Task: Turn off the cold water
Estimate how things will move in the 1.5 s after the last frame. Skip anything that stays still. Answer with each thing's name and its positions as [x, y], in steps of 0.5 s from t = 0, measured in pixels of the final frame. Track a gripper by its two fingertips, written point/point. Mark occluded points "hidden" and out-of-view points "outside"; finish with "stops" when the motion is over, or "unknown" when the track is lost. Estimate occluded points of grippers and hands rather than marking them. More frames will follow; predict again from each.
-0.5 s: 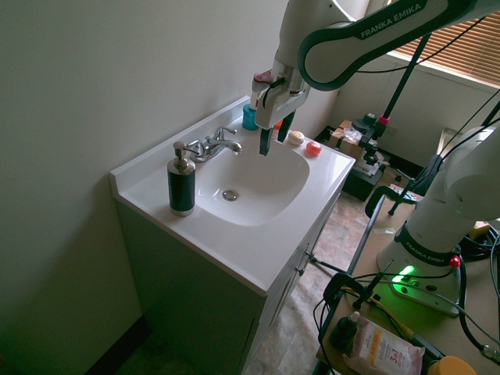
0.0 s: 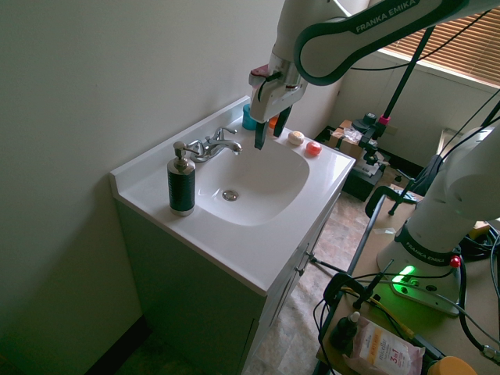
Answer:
robot gripper: [258, 148]/[277, 137] [234, 138]/[254, 127] [228, 138]/[249, 127] [231, 135]/[252, 125]

